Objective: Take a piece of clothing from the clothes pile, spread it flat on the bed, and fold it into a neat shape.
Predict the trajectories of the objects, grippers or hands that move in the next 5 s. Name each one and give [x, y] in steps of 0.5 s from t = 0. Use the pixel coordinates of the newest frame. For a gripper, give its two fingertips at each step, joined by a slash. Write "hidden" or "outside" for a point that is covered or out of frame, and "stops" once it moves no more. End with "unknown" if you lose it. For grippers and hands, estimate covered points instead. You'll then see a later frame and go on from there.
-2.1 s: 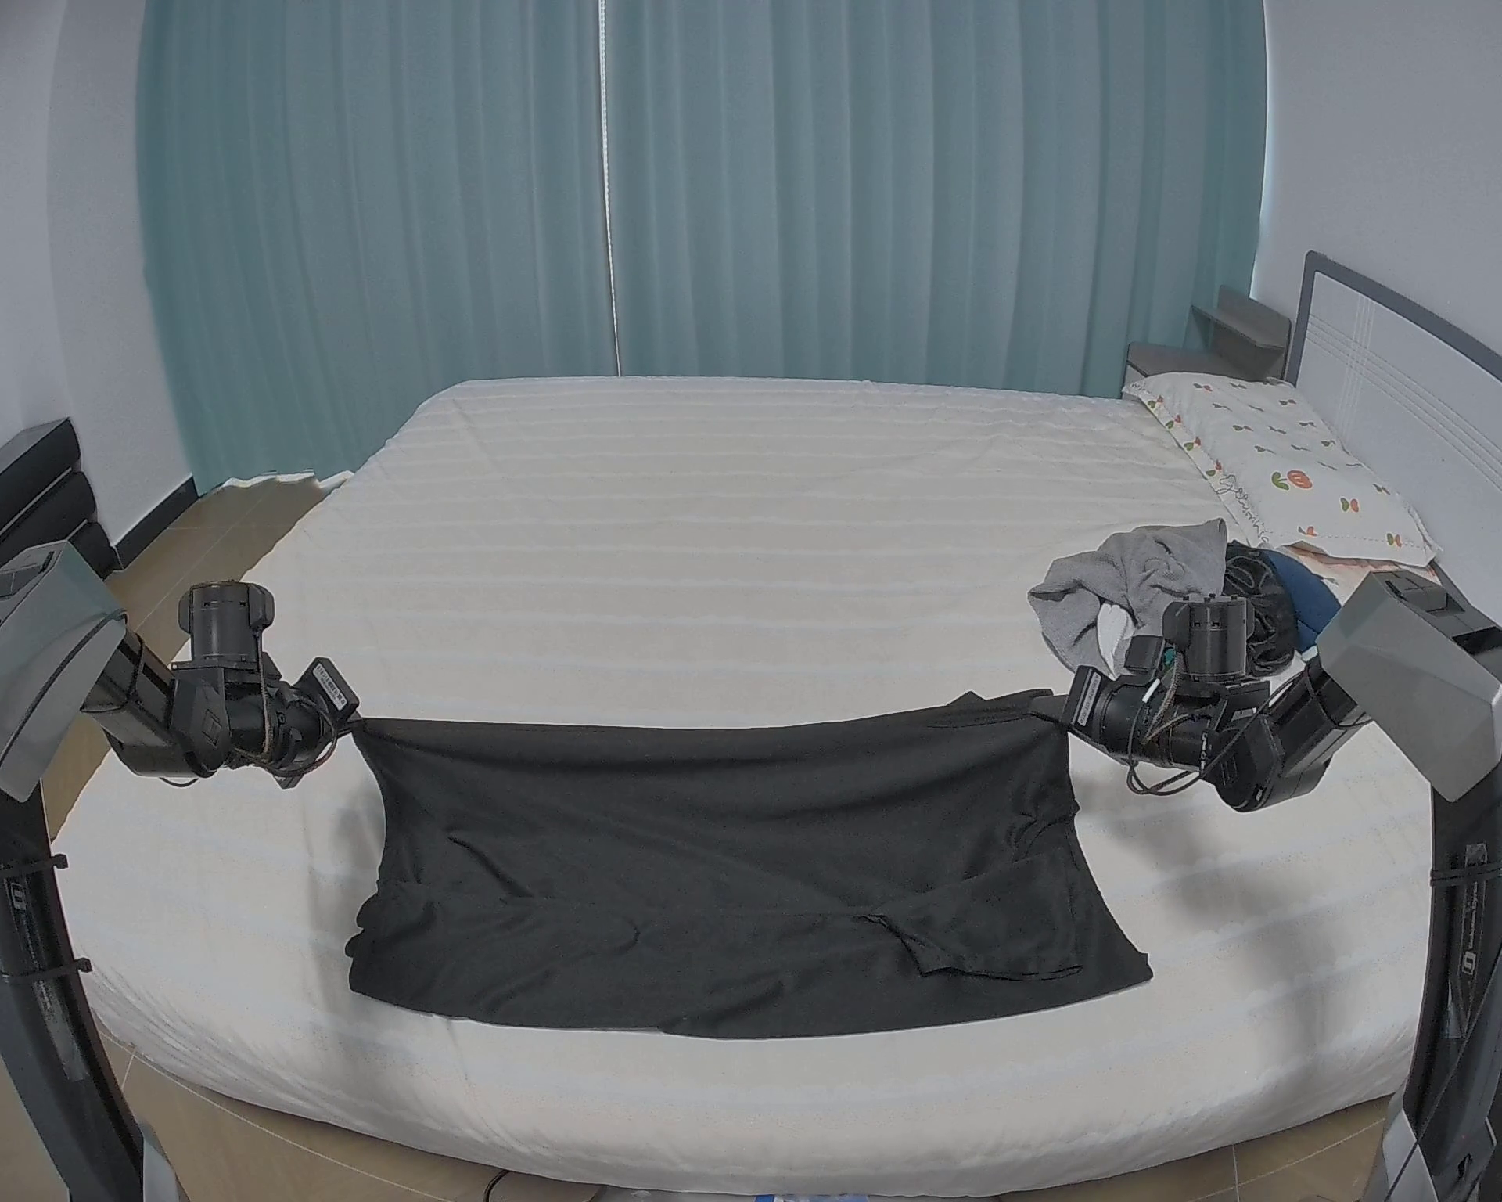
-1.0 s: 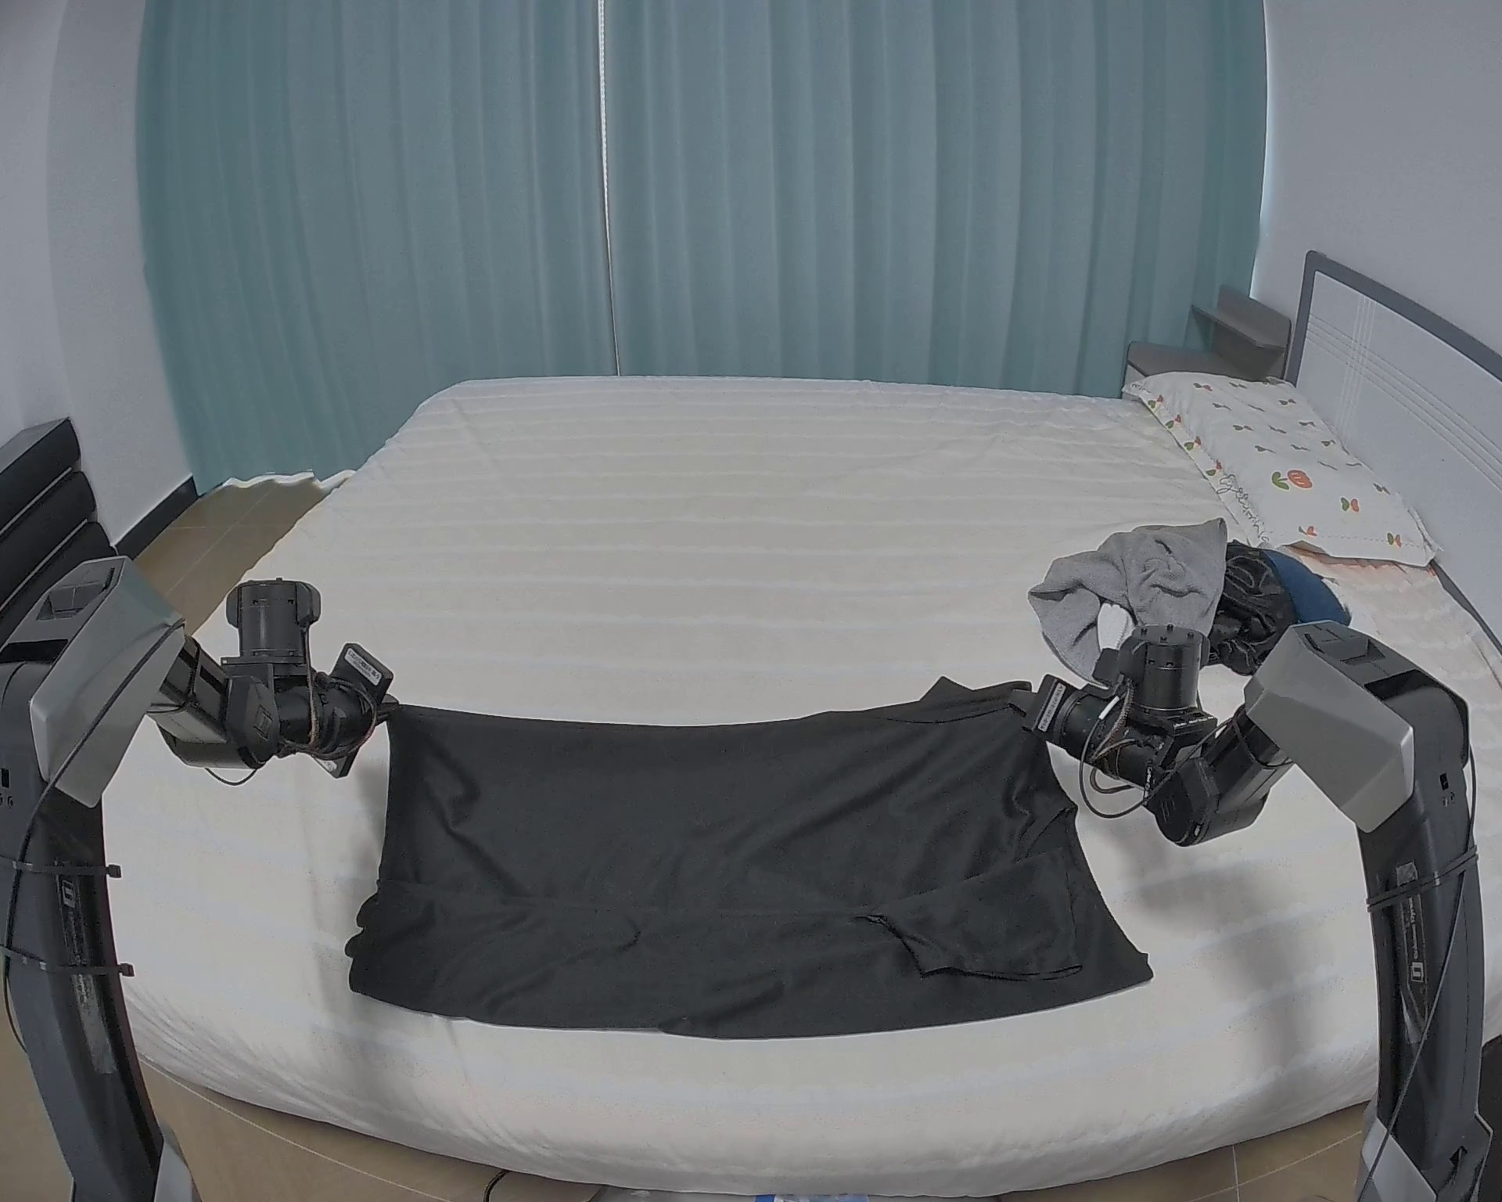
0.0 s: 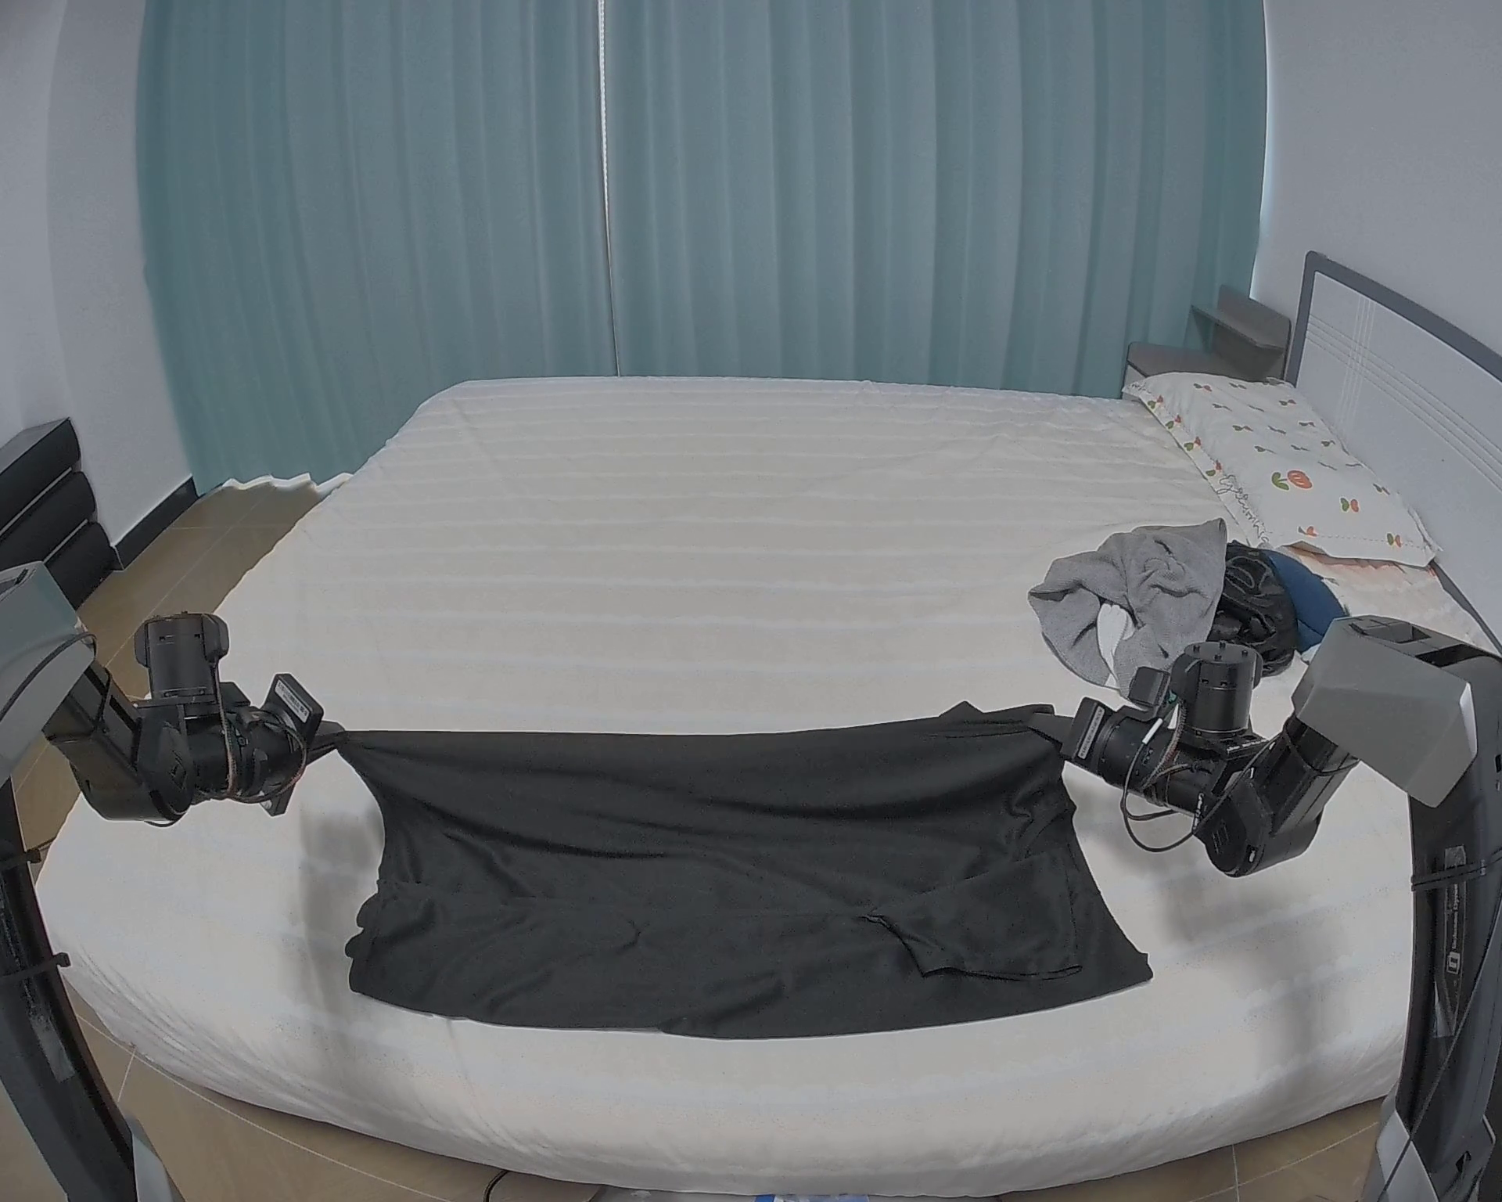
black shirt: [737, 871] [753, 904] stops
robot's left gripper: [342, 744]/[343, 739] [350, 827]/[353, 824] [354, 894]/[361, 890] [320, 898]/[384, 850] [347, 830]/[399, 759] [401, 823]/[422, 800] [396, 821]/[399, 818] [385, 820]/[388, 817] stops
robot's right gripper: [1043, 714]/[1046, 716] [1057, 775]/[1060, 776] [1061, 826]/[1068, 826] [1042, 776]/[1098, 801] [1044, 773]/[1100, 820] [1033, 785]/[1092, 832] [1060, 803]/[1065, 807] [1077, 782]/[1080, 785] [1056, 740]/[1110, 798] [1008, 730]/[1070, 774] [981, 763]/[1052, 794]

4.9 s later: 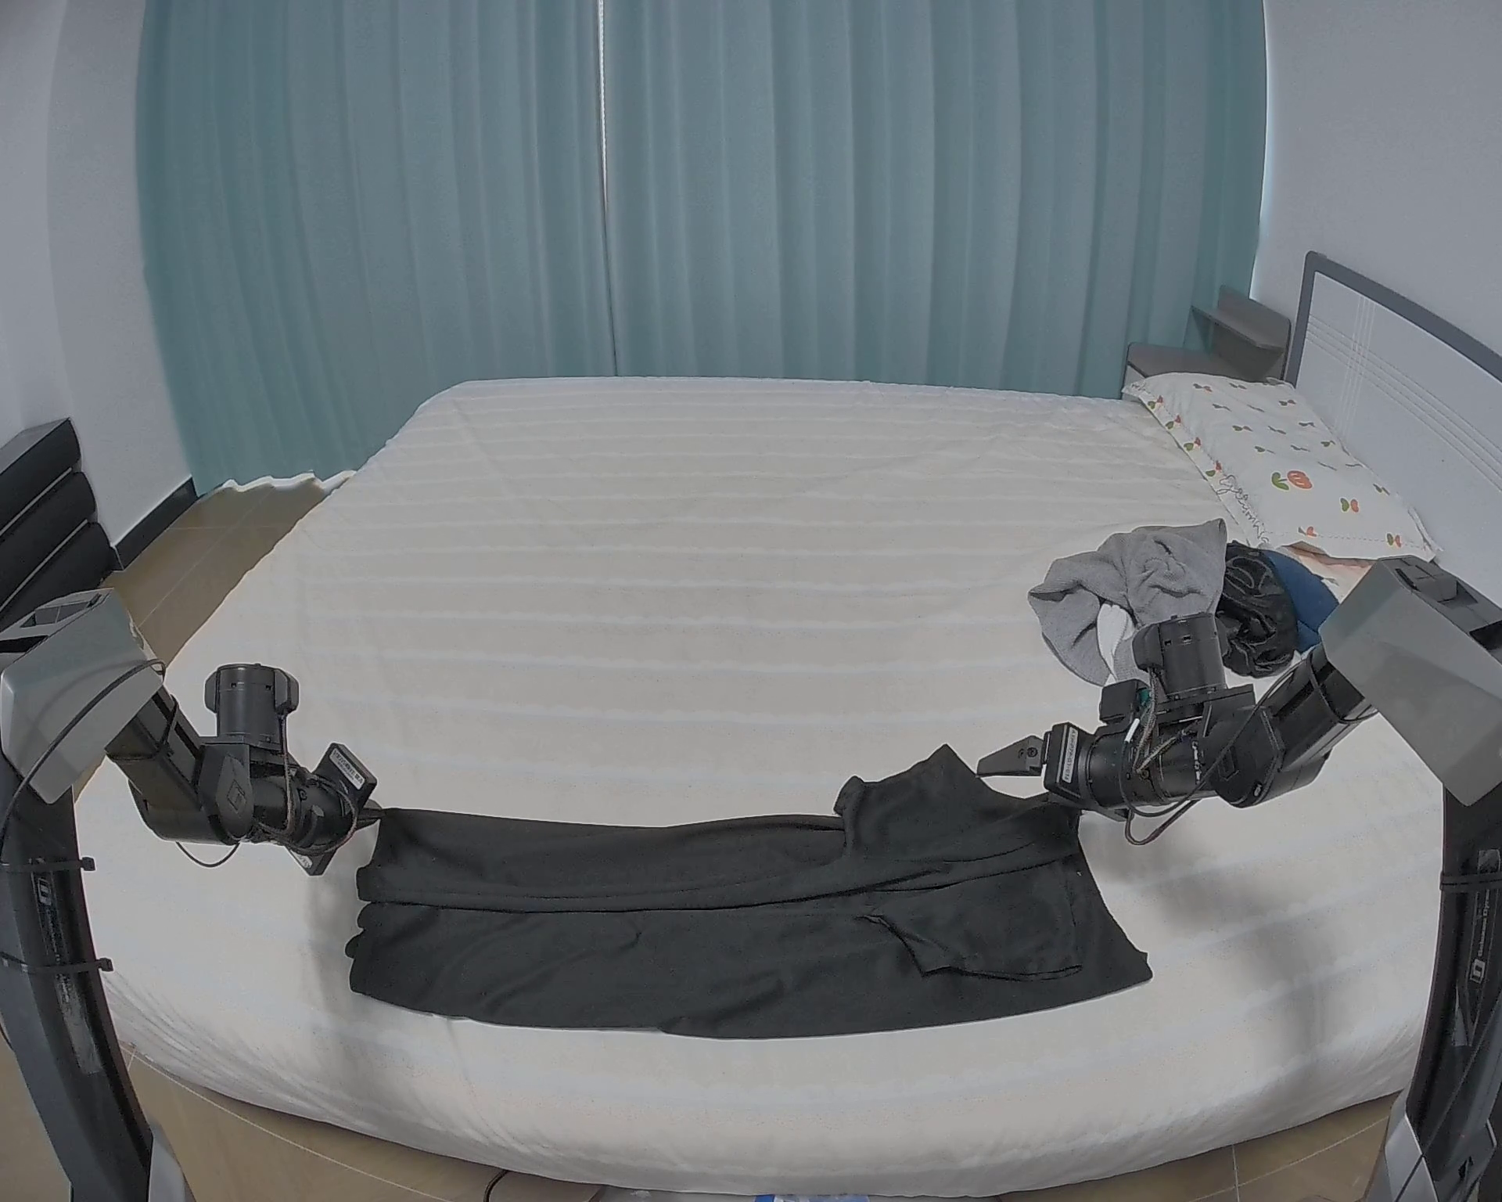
black shirt: [756, 909] [756, 909] [754, 914] [753, 916] [753, 916] [753, 916] [753, 915] [748, 899] [735, 862] [739, 869] [751, 899]
robot's left gripper: [377, 816]/[379, 811] [355, 850]/[403, 775] [352, 852]/[400, 776] [344, 849]/[391, 771] [347, 904]/[407, 833] [385, 883]/[392, 876] [381, 858]/[385, 853] [378, 847]/[382, 842] [369, 726]/[372, 720] [369, 722]/[372, 717] [363, 828]/[368, 825]
robot's right gripper: [984, 759]/[1054, 790] [1012, 799]/[1019, 801] [1037, 819]/[1041, 820] [1037, 835]/[1060, 840] [1025, 809]/[1101, 860] [1007, 815]/[1086, 882] [992, 812]/[1068, 884] [1025, 831]/[1029, 835] [1019, 690]/[1023, 695] [1019, 690]/[1022, 693] [1026, 788]/[1030, 791]

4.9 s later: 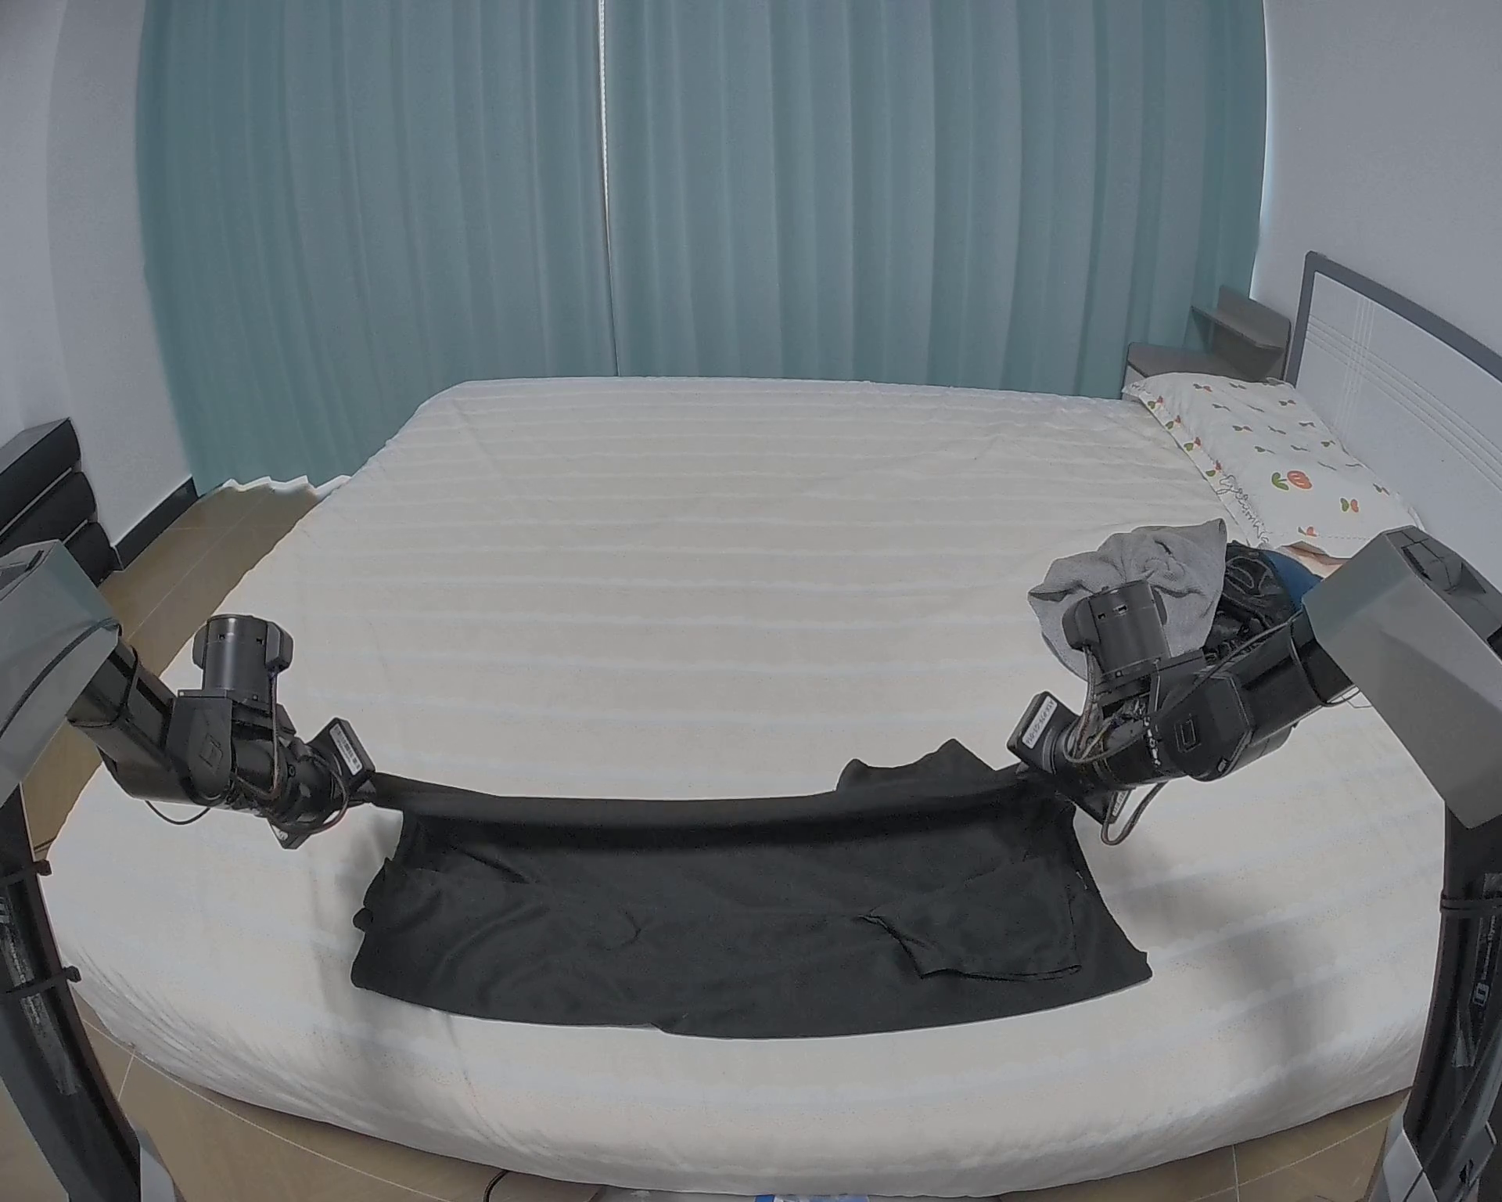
robot's left gripper: [365, 808]/[369, 804] [370, 873]/[376, 869] [332, 881]/[411, 831] [362, 827]/[429, 764] [400, 802]/[406, 796] [389, 805]/[392, 801] [384, 821]/[400, 799] [363, 845]/[418, 774] [357, 845]/[412, 773] [353, 840]/[407, 766] [347, 869]/[399, 787]
robot's right gripper: [1025, 771]/[1030, 774] [1026, 835]/[1031, 838] [1006, 767]/[1086, 824] [1019, 735]/[1082, 799] [1028, 736]/[1080, 804] [1027, 737]/[1077, 804] [1026, 741]/[1076, 807] [1038, 769]/[1056, 793] [1062, 781]/[1064, 784] [1063, 770]/[1076, 790] [1073, 753]/[1121, 826]

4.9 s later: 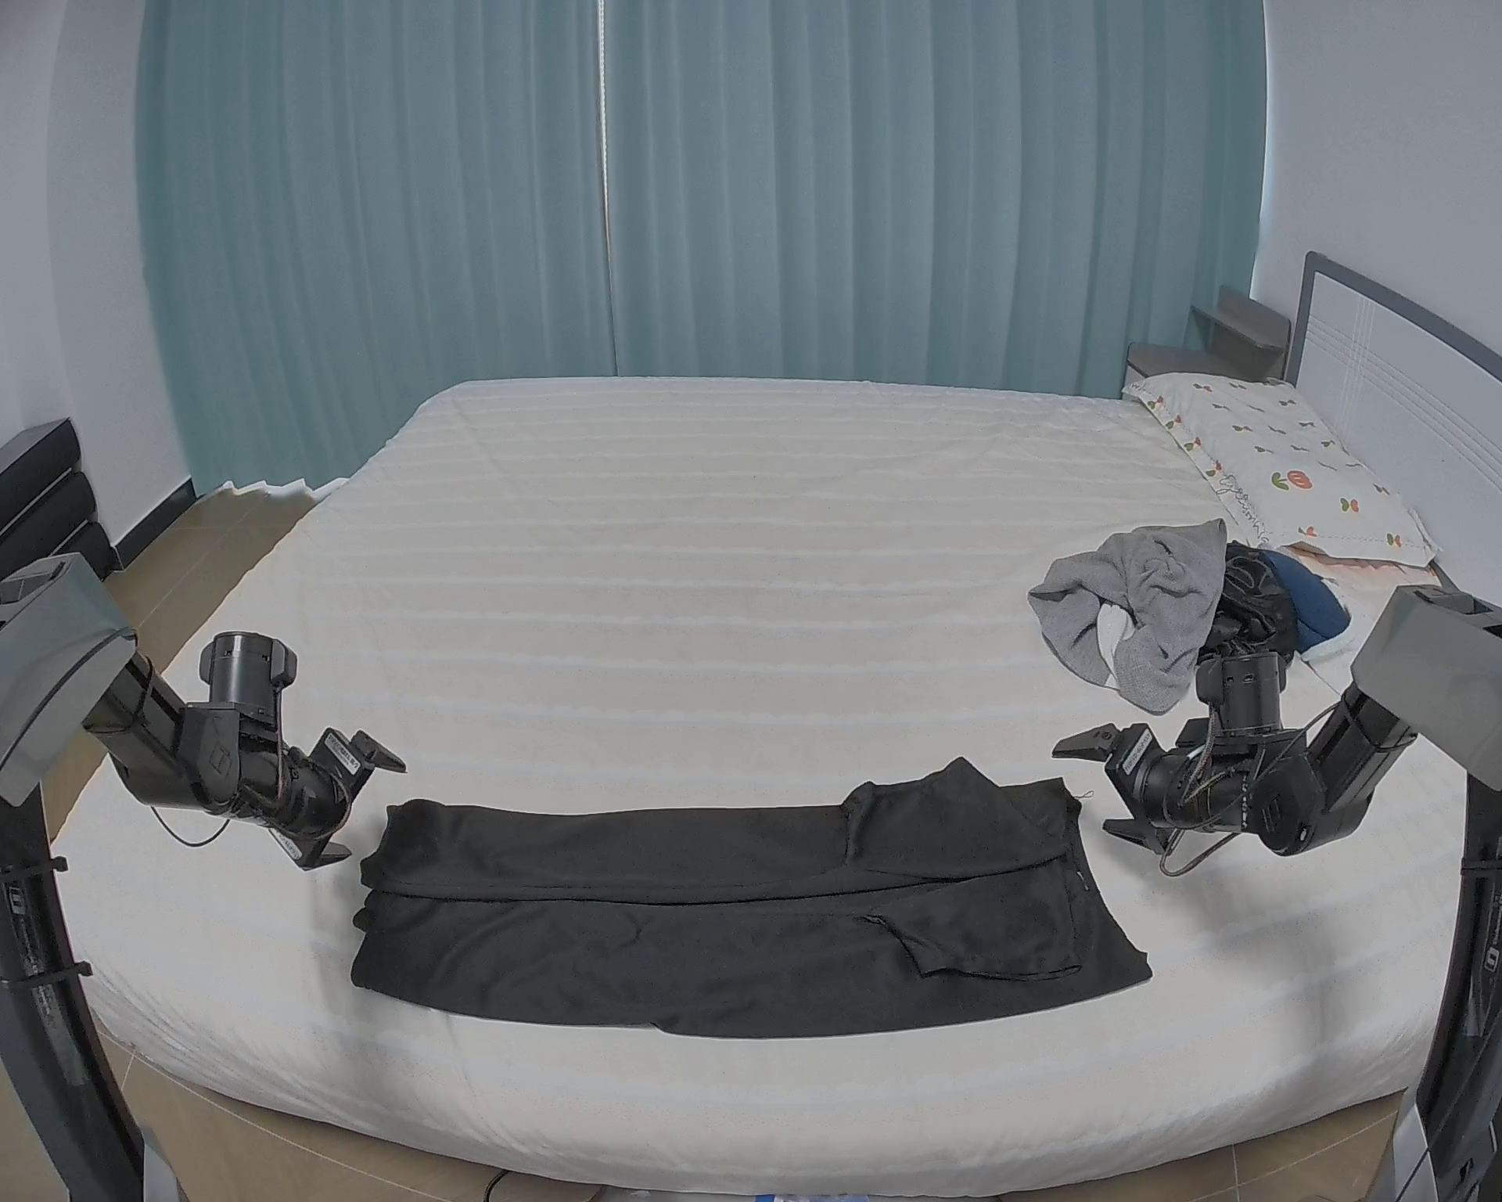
black shirt: [753, 906] [753, 901] [751, 848] [751, 842] [750, 840] [748, 839] [744, 835] [742, 837] [742, 858] [745, 878] [749, 887]
robot's left gripper: [347, 855]/[400, 775] [349, 910]/[400, 826] [353, 929]/[412, 853] [405, 908]/[429, 883] [405, 894]/[408, 890] [405, 890]/[409, 886] [393, 883]/[396, 879] [378, 890]/[382, 886] [360, 920]/[365, 917] [361, 943]/[367, 939] [315, 944]/[392, 887]
robot's right gripper: [1067, 743]/[1114, 816] [1096, 799]/[1143, 879] [1087, 819]/[1132, 899] [1072, 840]/[1124, 915] [1035, 855]/[1094, 924] [1012, 842]/[1069, 909] [1048, 874]/[1051, 878] [1064, 888]/[1067, 892] [1068, 931]/[1072, 935] [1075, 951]/[1082, 955] [1085, 878]/[1155, 931]

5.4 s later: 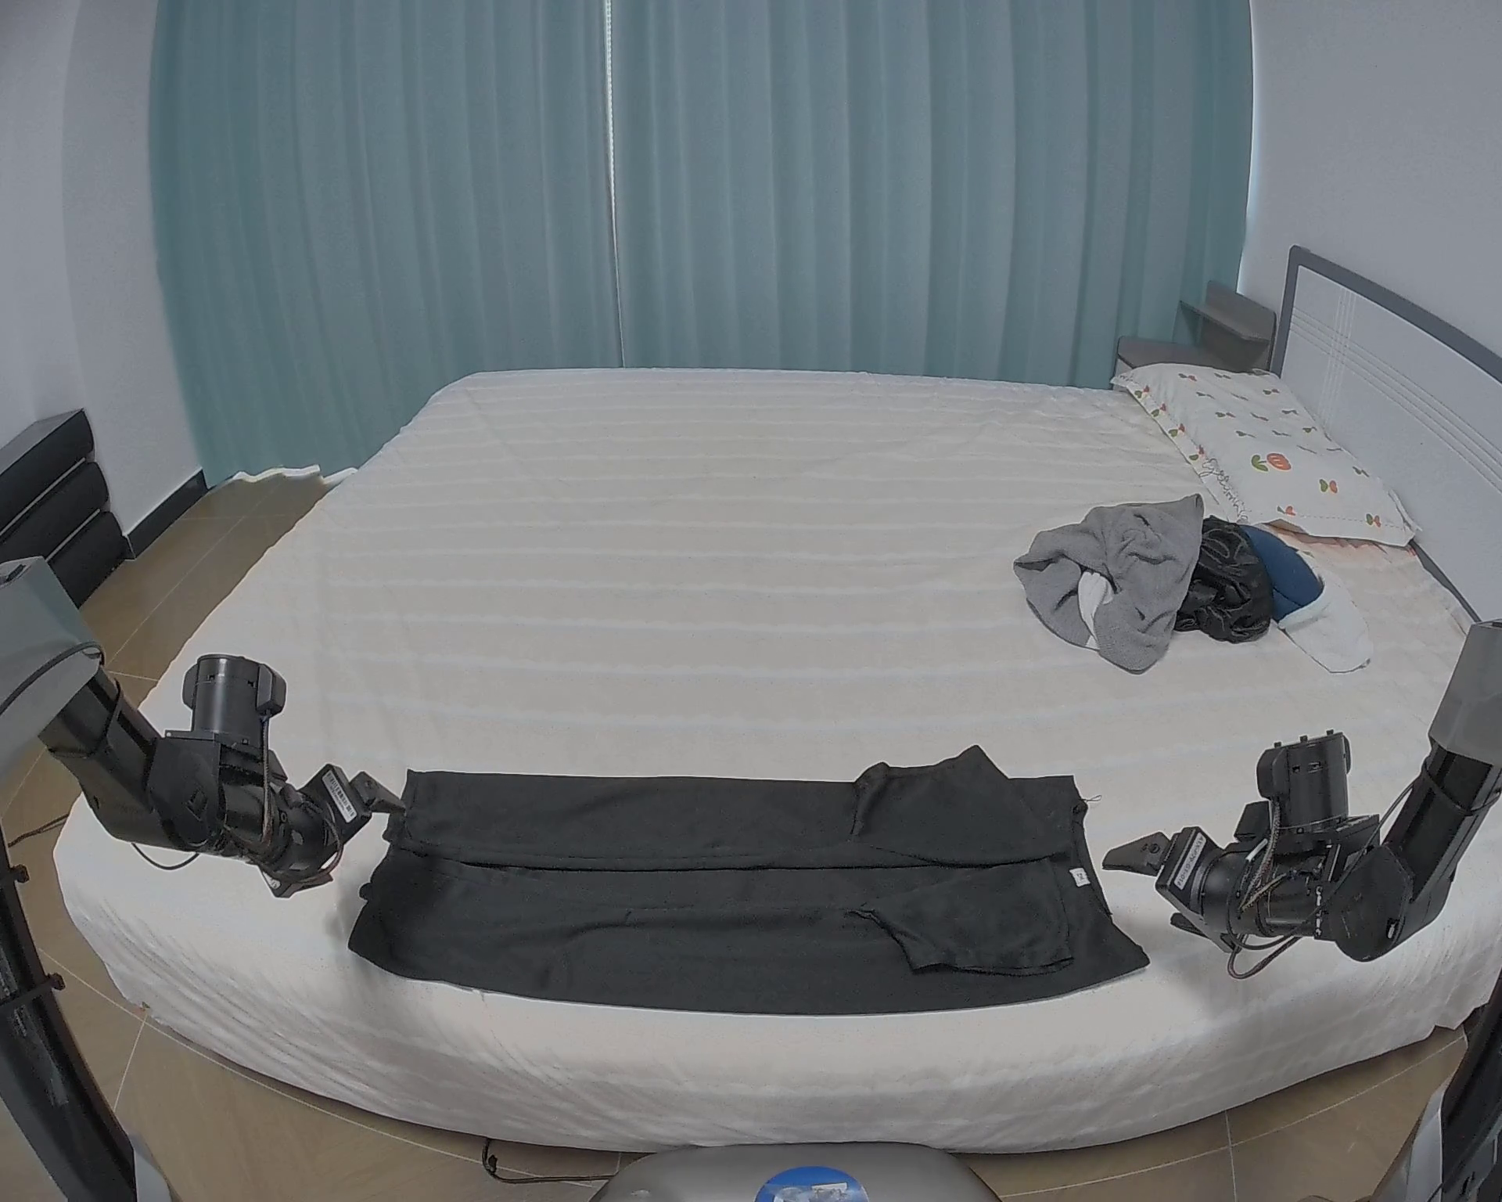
black shirt: [749, 887] [749, 887] [749, 887] [749, 887] [749, 887] [749, 887] [751, 884] [750, 858] [738, 855] [698, 858] [652, 862]
robot's left gripper: [332, 867]/[402, 802] [373, 856]/[449, 816] [388, 841]/[467, 814] [424, 858]/[453, 850] [432, 847]/[439, 845] [435, 839]/[441, 836] [437, 828]/[443, 825] [455, 795]/[461, 791] [483, 781]/[490, 777] [537, 769]/[545, 765] [626, 764]/[635, 760]

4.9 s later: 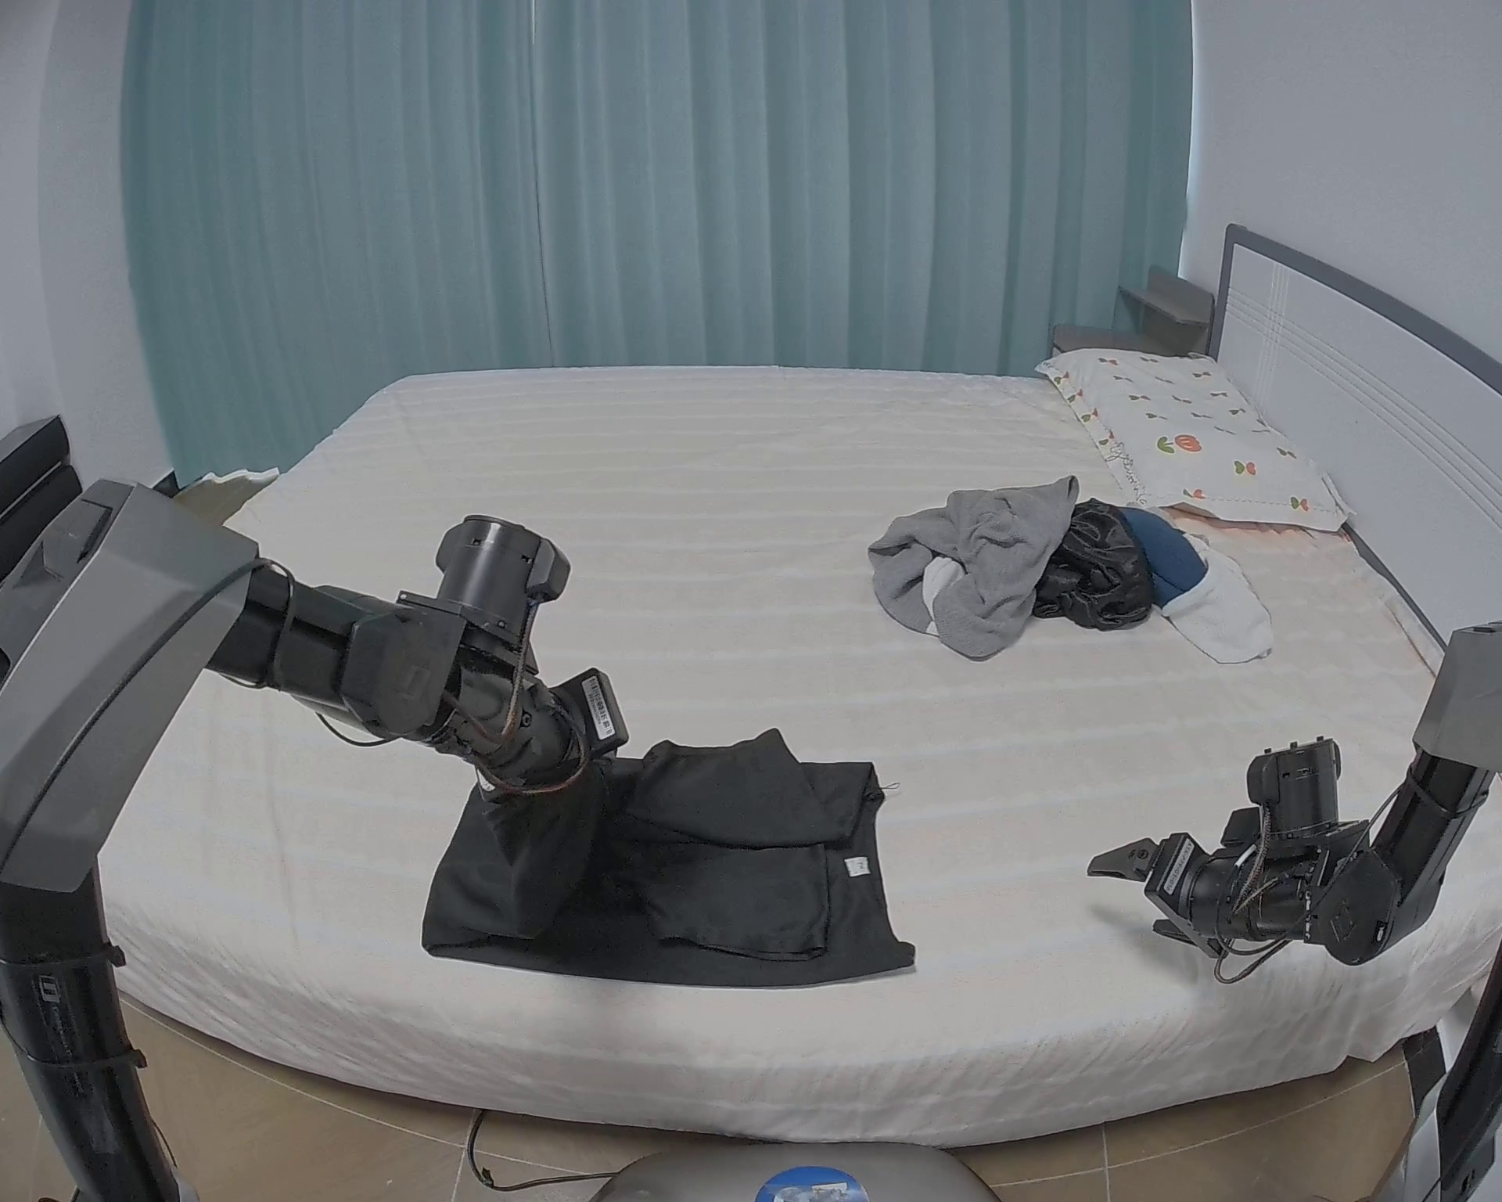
black shirt: [664, 862] [605, 864] [601, 878] [627, 879] [654, 880] [729, 880] [824, 883] [860, 888] [862, 892] [863, 892] [866, 904]
robot's left gripper: [608, 764]/[617, 760] [673, 759]/[682, 755] [662, 807]/[768, 756] [590, 810]/[682, 736] [533, 859]/[602, 772] [503, 876]/[563, 786] stops
robot's right gripper: [1097, 856]/[1160, 914] [1096, 859]/[1159, 917] [1095, 861]/[1158, 918] [1056, 842]/[1125, 895] [957, 836]/[1049, 876] [866, 837]/[979, 853] [868, 851]/[983, 849] [932, 878]/[1044, 867] [1036, 913]/[1144, 905] [1106, 886]/[1205, 886] [993, 790]/[1088, 822]

